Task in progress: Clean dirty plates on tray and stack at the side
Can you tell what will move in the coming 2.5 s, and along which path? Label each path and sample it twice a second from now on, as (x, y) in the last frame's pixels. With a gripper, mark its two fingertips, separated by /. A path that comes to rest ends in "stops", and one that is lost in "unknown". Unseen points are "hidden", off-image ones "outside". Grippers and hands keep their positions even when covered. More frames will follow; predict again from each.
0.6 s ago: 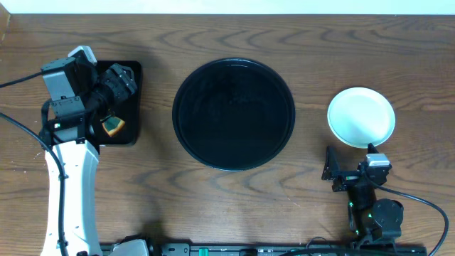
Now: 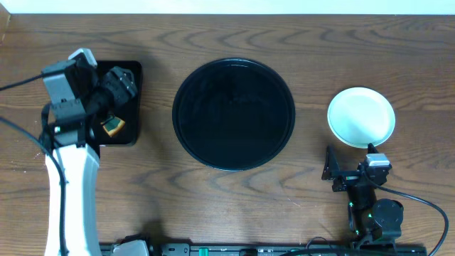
robot's left gripper: (107, 88)/(129, 75) (110, 121)/(140, 117) (123, 145)/(152, 143) stops

